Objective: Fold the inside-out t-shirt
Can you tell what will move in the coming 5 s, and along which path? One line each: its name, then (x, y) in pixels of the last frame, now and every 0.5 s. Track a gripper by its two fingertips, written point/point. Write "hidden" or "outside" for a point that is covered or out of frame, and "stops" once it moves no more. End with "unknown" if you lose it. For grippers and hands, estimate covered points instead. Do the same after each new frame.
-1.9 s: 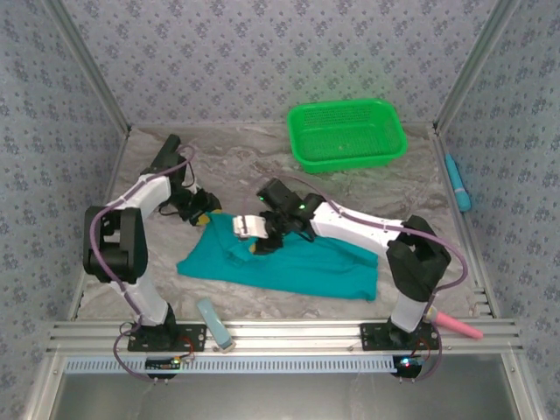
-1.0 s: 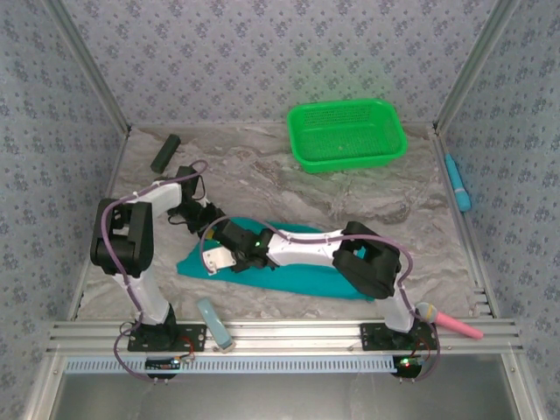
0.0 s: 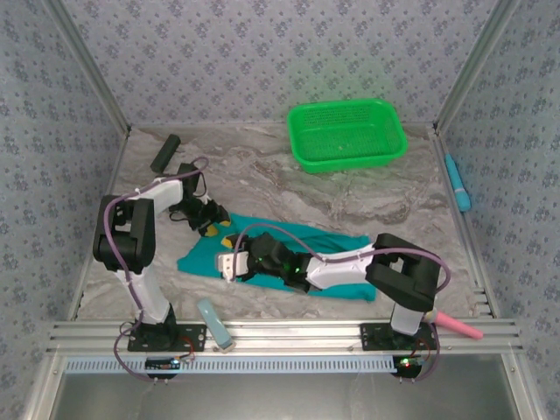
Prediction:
teal t-shirt: (282, 260) (282, 260) (282, 261) (283, 261) (283, 262) (283, 257) (283, 251) (283, 250) (284, 247) stops
robot's left gripper: (218, 232)/(228, 225) (216, 231)/(224, 224) (210, 233)/(218, 226) (216, 226)/(226, 220) (236, 255)/(248, 254) (230, 271)/(240, 267) (232, 270)/(243, 265) (235, 265)/(247, 260) (224, 249)/(224, 249) (224, 247)/(224, 247) (224, 234)/(224, 234)
robot's right gripper: (224, 259)/(224, 243) (223, 238)/(224, 229) (227, 266)/(227, 264) (312, 188)/(334, 182) (358, 236)/(374, 243) (363, 231)/(363, 231) (372, 204)/(386, 214) (364, 224)/(378, 234) (370, 212)/(370, 212) (366, 199)/(379, 207) (363, 201)/(365, 203)

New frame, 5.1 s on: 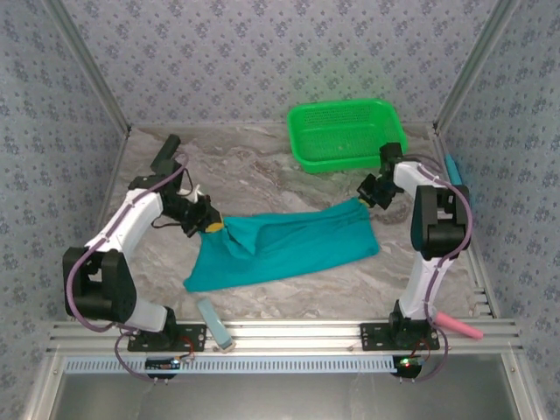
teal t-shirt: (284, 245) (283, 230) (284, 241) (283, 244) (283, 246) stops
robot's left gripper: (222, 226)/(222, 226) (212, 197)/(212, 197) (212, 227)/(212, 227) (207, 256)/(215, 245) (203, 245)/(212, 237) (196, 244)/(201, 240) (199, 227)/(204, 224) (196, 231)/(200, 228) (208, 228)/(212, 225) (206, 236)/(210, 233) (205, 235)/(209, 233)
robot's right gripper: (362, 202)/(362, 202) (359, 169)/(359, 169) (364, 187)/(364, 188) (365, 226)/(376, 234) (360, 218)/(372, 225) (365, 213)/(384, 217) (352, 207)/(372, 208) (363, 201)/(383, 203) (252, 256)/(265, 250) (242, 254)/(255, 244) (251, 254)/(252, 253)

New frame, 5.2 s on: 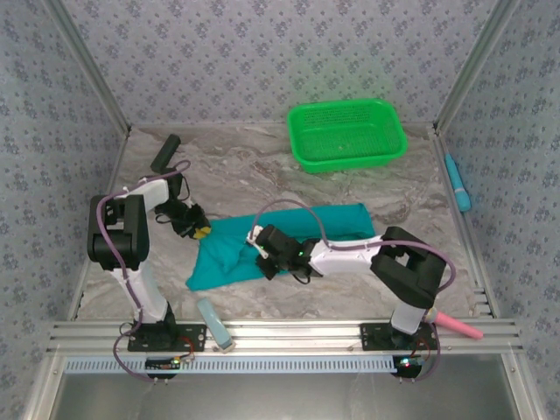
teal t-shirt: (278, 244) (277, 242) (277, 242) (275, 242) (273, 242) (272, 242) (264, 242) (243, 241) (221, 240) (217, 238) (213, 236)
robot's left gripper: (205, 235)/(208, 233) (203, 233)/(208, 230) (206, 242)/(212, 238) (211, 243)/(211, 243) (206, 241)/(212, 236) (204, 244)/(210, 239) (201, 232)/(209, 227) (213, 239)/(222, 238) (198, 257)/(207, 255) (202, 249)/(211, 246) (194, 246)/(204, 242)
robot's right gripper: (261, 258)/(261, 258) (258, 258)/(266, 249) (247, 255)/(249, 252) (265, 245)/(267, 243) (230, 259)/(235, 248) (217, 269)/(218, 268) (279, 211)/(291, 206) (338, 224)/(343, 227) (279, 192)/(285, 192) (252, 176)/(267, 177) (246, 202)/(252, 202)

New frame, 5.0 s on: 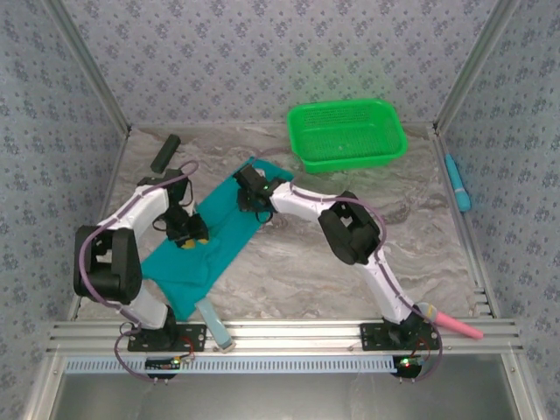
teal t-shirt: (213, 236) (220, 213) (238, 208) (260, 207) (260, 207) (261, 208) (268, 232) (276, 255) (277, 253) (274, 245) (269, 236)
robot's left gripper: (195, 246)/(204, 243) (192, 257)/(201, 253) (234, 257)/(242, 253) (269, 248)/(279, 247) (245, 250)/(246, 282) (247, 264)/(240, 288) (248, 276)/(248, 276) (265, 317)/(265, 317) (250, 267)/(250, 268) (239, 240)/(239, 240) (227, 211)/(231, 216)
robot's right gripper: (246, 203)/(252, 203) (243, 164)/(253, 165) (262, 203)/(274, 204) (317, 195)/(332, 191) (304, 260)/(303, 228) (297, 270)/(287, 241) (297, 262)/(297, 262) (320, 290)/(320, 290) (304, 245)/(304, 244) (284, 212)/(284, 211) (275, 198)/(277, 187)

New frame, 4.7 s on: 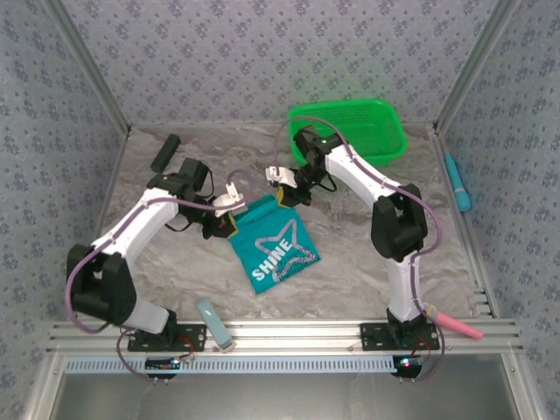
teal t-shirt: (272, 242) (267, 232) (266, 232) (265, 227) (265, 224) (262, 263) stops
robot's left gripper: (236, 231)/(236, 232) (209, 198)/(228, 209) (214, 202)/(235, 204) (219, 212)/(236, 220) (224, 209)/(237, 214) (218, 198)/(236, 207) (201, 230)/(222, 215) (201, 233)/(225, 218) (221, 239)/(242, 230) (226, 237)/(244, 229) (220, 223)/(241, 215)
robot's right gripper: (279, 205)/(279, 204) (270, 190)/(284, 170) (264, 180)/(273, 155) (269, 204)/(269, 181) (269, 199)/(270, 188) (284, 244)/(289, 233) (270, 233)/(285, 222) (278, 219)/(295, 212) (278, 224)/(292, 223) (278, 223)/(288, 223) (272, 226)/(280, 226)

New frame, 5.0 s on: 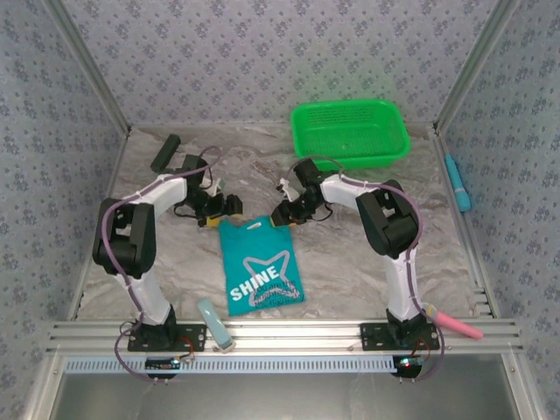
teal t-shirt: (260, 265) (260, 266) (259, 260) (256, 223) (269, 218) (283, 250) (290, 251) (286, 239) stops
robot's left gripper: (220, 223)/(241, 215) (221, 233)/(243, 234) (245, 237)/(245, 237) (235, 194)/(235, 195) (253, 234)/(254, 235) (268, 270)/(268, 271) (271, 243)/(271, 244) (263, 236)/(264, 236) (250, 230)/(257, 230) (259, 215)/(265, 216) (260, 231)/(266, 233)
robot's right gripper: (272, 226)/(280, 226) (273, 229)/(281, 228) (277, 232)/(278, 232) (277, 196)/(277, 196) (294, 215)/(294, 214) (314, 263)/(314, 263) (316, 249)/(316, 248) (311, 225)/(312, 225) (308, 228)/(311, 226) (308, 219)/(321, 215) (294, 213)/(296, 213)

